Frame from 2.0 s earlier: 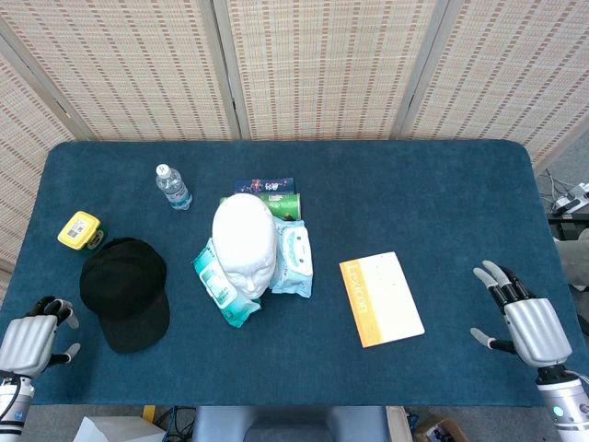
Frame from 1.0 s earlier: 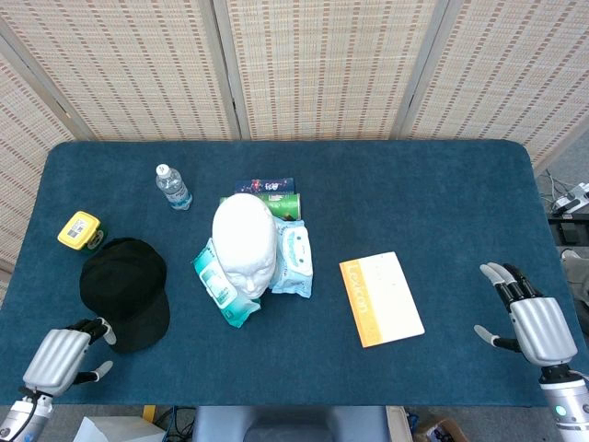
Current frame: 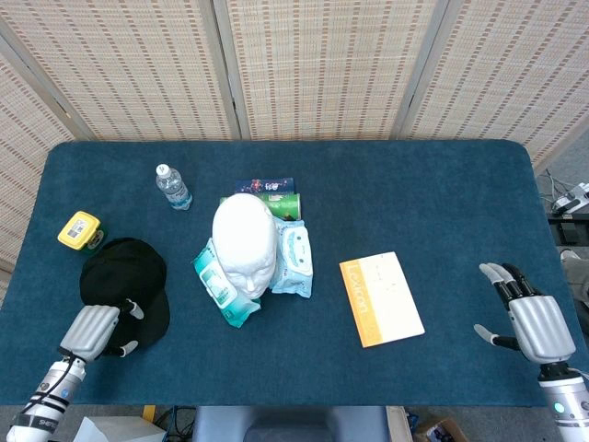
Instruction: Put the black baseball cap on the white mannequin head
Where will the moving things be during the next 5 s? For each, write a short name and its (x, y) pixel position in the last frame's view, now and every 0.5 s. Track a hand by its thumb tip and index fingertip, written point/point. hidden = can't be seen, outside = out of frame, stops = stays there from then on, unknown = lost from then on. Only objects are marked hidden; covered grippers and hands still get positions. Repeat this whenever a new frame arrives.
black baseball cap: (125, 292) (114, 274) (114, 274) (114, 274) (114, 274) (114, 274) (113, 273) (111, 270) (110, 262) (109, 254) (109, 250)
left robot hand: (136, 343)/(142, 317) (123, 320)/(126, 294) (123, 330)/(125, 307) (135, 336)/(134, 317) (138, 328)/(135, 311) (137, 326)/(134, 310) (133, 324)/(128, 309) (126, 322)/(121, 306) (122, 315)/(115, 299) (121, 306)/(114, 285) (124, 300)/(119, 283)
right robot hand: (476, 326)/(480, 266) (477, 326)/(482, 265) (477, 326)/(482, 266) (483, 326)/(492, 264) stops

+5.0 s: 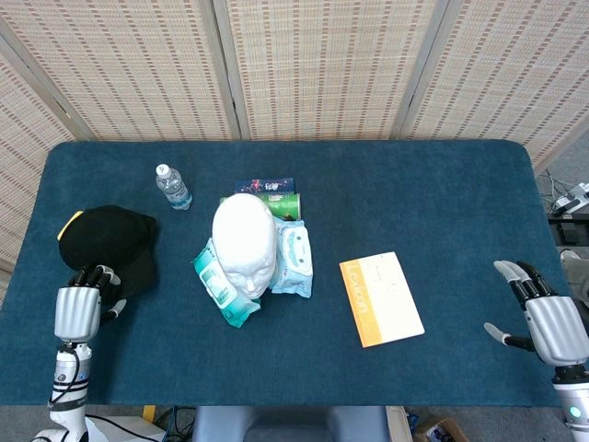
black baseball cap: (109, 250) (108, 245) (107, 241) (105, 239) (104, 238) (114, 235) (136, 219) (143, 204) (165, 196) (202, 192) (226, 211)
left robot hand: (124, 300)/(119, 283) (121, 292)/(118, 281) (118, 288)/(115, 283) (114, 284)/(112, 278) (109, 277)/(106, 273) (114, 273)/(111, 268) (122, 262)/(119, 256) (127, 251)/(122, 245) (147, 246)/(143, 239) (184, 244)/(181, 237) (214, 270)/(212, 262)

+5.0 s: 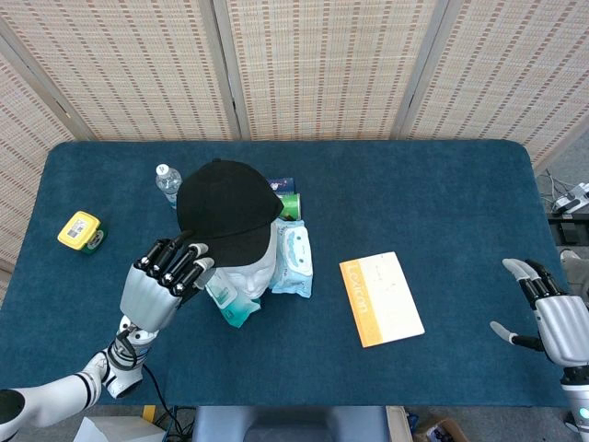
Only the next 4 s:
black baseball cap: (226, 211) (239, 228) (246, 237) (245, 242) (246, 246) (246, 249) (243, 253) stops
left robot hand: (214, 270)/(212, 262) (237, 290)/(237, 284) (246, 300)/(247, 293) (240, 306)/(242, 299) (230, 306)/(234, 295) (222, 306)/(232, 286) (208, 305)/(218, 277) (179, 302)/(184, 263) (143, 302)/(143, 277)

